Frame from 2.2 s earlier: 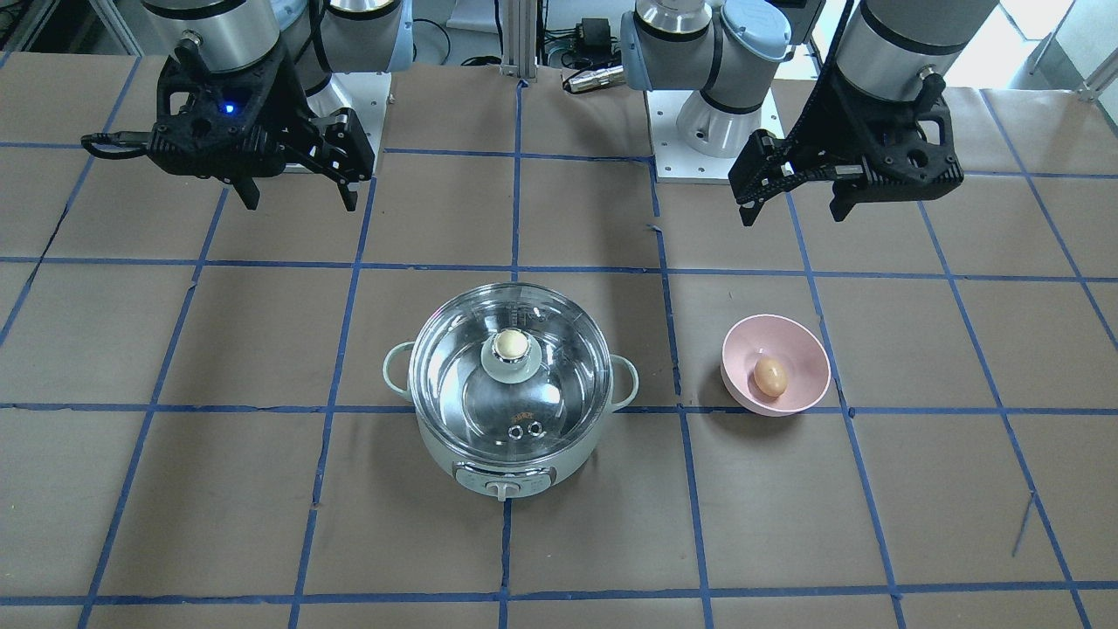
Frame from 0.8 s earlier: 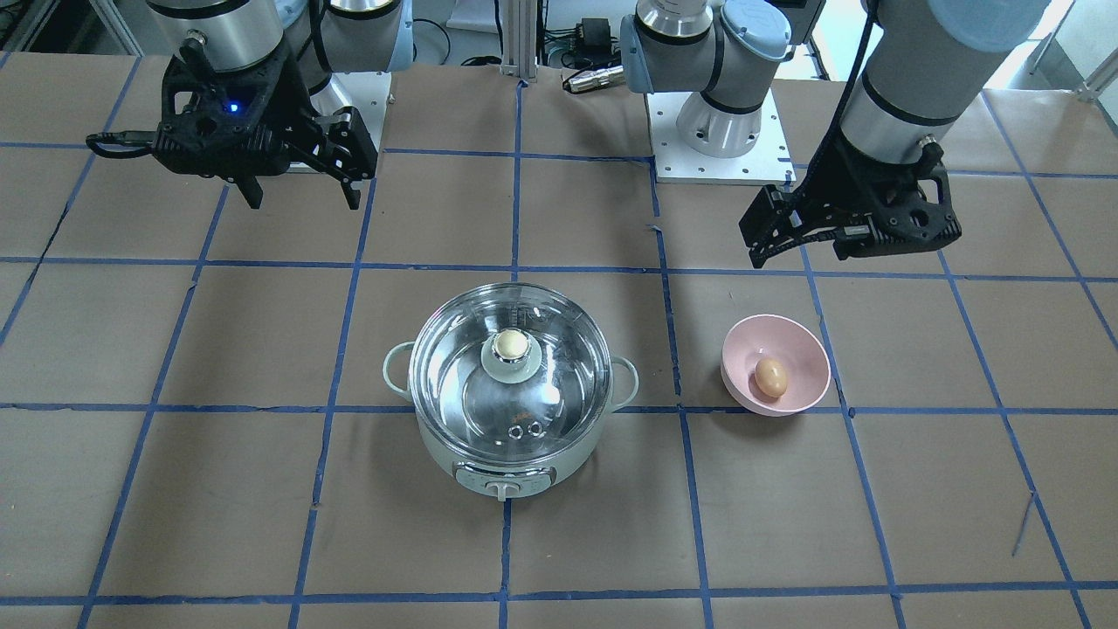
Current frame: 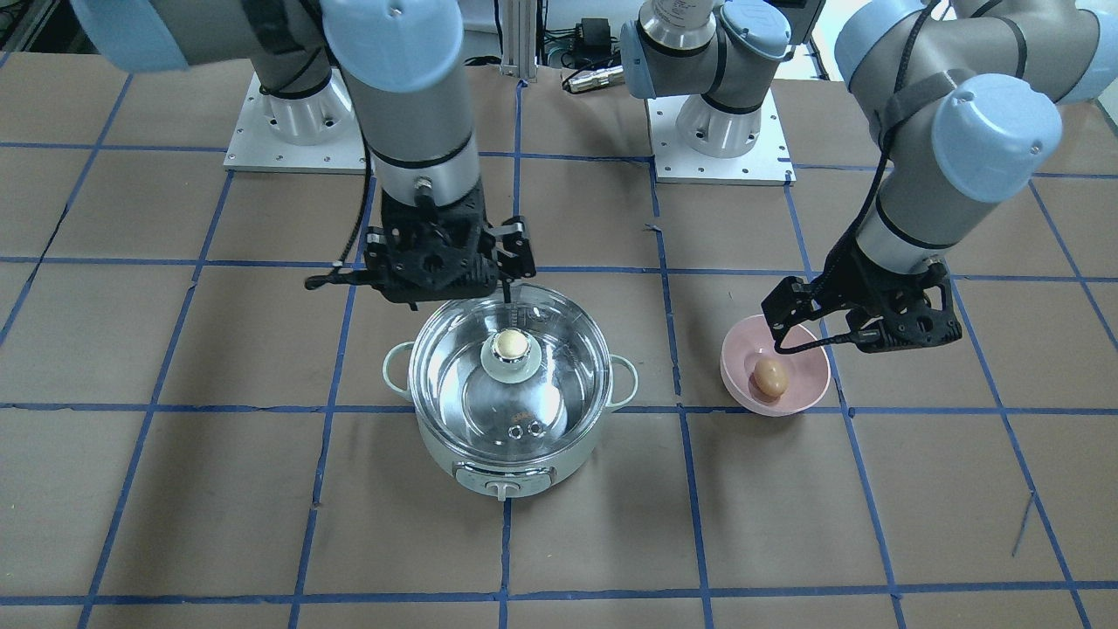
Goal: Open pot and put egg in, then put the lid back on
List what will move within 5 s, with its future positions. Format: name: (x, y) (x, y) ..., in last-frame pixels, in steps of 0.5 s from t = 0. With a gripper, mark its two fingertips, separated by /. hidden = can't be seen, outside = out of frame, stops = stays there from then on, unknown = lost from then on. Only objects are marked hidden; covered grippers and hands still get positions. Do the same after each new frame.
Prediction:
glass pot lid with knob: (512, 369) (512, 369) (512, 369) (512, 369) (506, 359) (498, 345) (400, 293) (308, 248) stops
robot's left gripper: (845, 325)/(775, 333) (844, 338)/(782, 347) (824, 346)/(769, 357) (814, 348)/(764, 363) (807, 351)/(759, 368) (807, 356)/(759, 373) (803, 364)/(751, 380) (798, 365)/(747, 380) (796, 366)/(745, 380) (796, 371)/(745, 383) (790, 375)/(746, 385)
robot's right gripper: (501, 297)/(415, 303) (544, 329)/(467, 334) (549, 344)/(476, 348) (553, 348)/(484, 353) (536, 354)/(496, 357) (532, 335)/(489, 339) (403, 243)/(354, 241) (325, 224)/(276, 221) stops

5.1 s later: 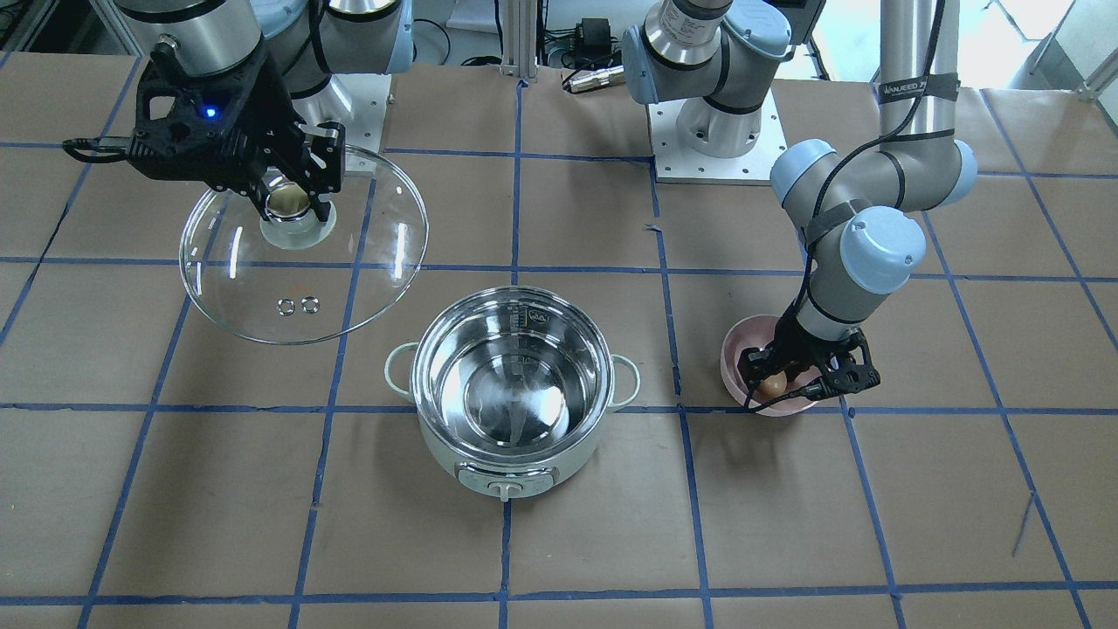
brown egg: (772, 383) (769, 384) (742, 384) (712, 383) (681, 383) (633, 390) (582, 398) (546, 408) (544, 420) (541, 433) (540, 442)
robot's left gripper: (786, 376)/(748, 385) (777, 379)/(751, 385) (782, 380)/(755, 387) (778, 382)/(747, 388) (712, 381)/(676, 384) (619, 397)/(582, 398) (576, 398)/(540, 394) (563, 408)/(528, 400) (555, 423)/(520, 414) (552, 435)/(509, 424) (585, 415)/(512, 397)

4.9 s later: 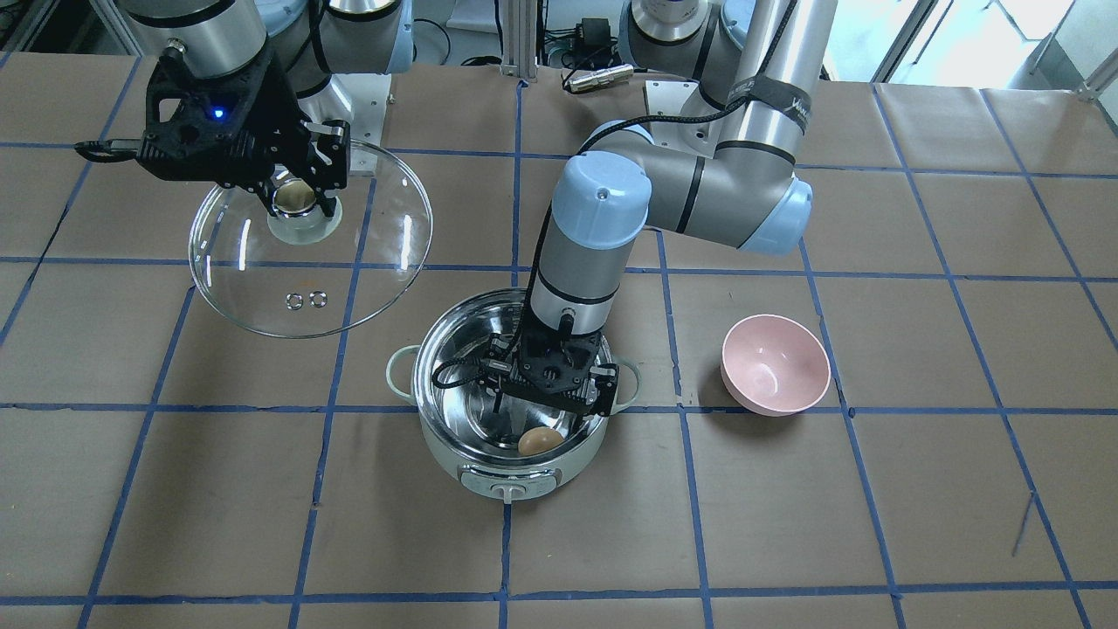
glass pot lid with knob: (311, 239) (352, 259) (393, 278) (451, 315) (501, 354) (510, 366) (514, 371) stops
robot's left gripper: (574, 424)/(503, 405) (647, 383)/(569, 370) (725, 300)/(642, 291) (793, 244)/(705, 239) (816, 238)/(728, 235) (861, 214)/(774, 219) (855, 203)/(770, 207) stops
robot's right gripper: (329, 212)/(281, 211) (328, 213)/(280, 212) (356, 229)/(307, 230) (491, 291)/(445, 294) (525, 329)/(482, 332) (533, 343)/(491, 344) (537, 348)/(496, 351) (538, 350)/(498, 353) (537, 351)/(497, 353) (538, 357)/(498, 360) (539, 362)/(499, 365)

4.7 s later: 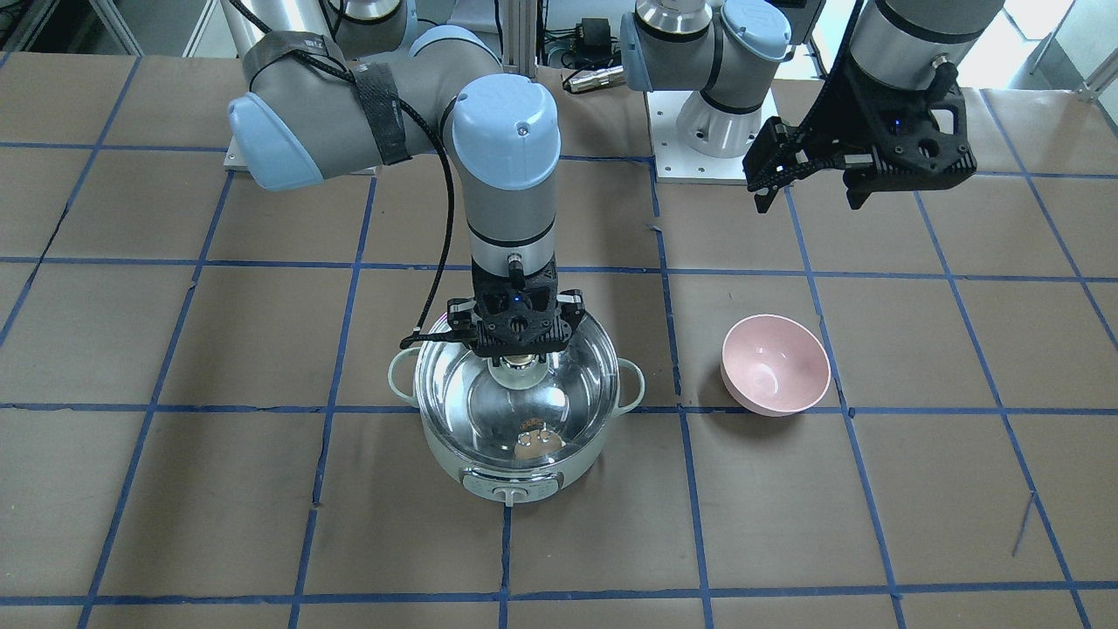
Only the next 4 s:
robot's right gripper: (539, 359)/(498, 362) (539, 362)/(499, 365) (537, 361)/(497, 364) (536, 359)/(496, 363) (538, 359)/(496, 363) (555, 361)/(478, 368) (536, 391)/(456, 396) (512, 373)/(428, 378) (416, 265)/(322, 267)

